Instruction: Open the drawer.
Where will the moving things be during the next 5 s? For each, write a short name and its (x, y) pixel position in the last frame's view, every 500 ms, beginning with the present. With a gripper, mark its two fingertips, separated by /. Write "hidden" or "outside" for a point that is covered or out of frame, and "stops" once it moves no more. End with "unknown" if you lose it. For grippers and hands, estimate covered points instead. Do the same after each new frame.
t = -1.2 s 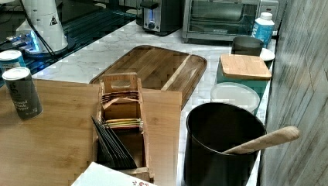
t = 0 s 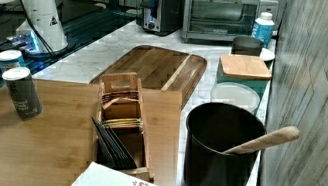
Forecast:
wooden drawer: hidden hidden hidden hidden hidden hidden hidden hidden hidden (95, 106) (101, 93)
black robot gripper: (153, 21)/(162, 12) (139, 39)/(150, 28) (122, 57)/(134, 45) (114, 71)/(126, 58) (112, 83)/(122, 69) (110, 87)/(120, 74) (108, 91)/(118, 79) (106, 95)/(116, 84) (107, 94)/(118, 84) (111, 90)/(123, 81) (120, 76)/(133, 67)

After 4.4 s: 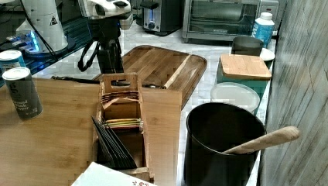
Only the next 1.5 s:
wooden drawer: (94, 108) (100, 96) (105, 85) (108, 79)
black robot gripper: (109, 92)/(121, 83) (118, 78)/(131, 70) (126, 68)/(139, 60) (130, 62)/(143, 55)

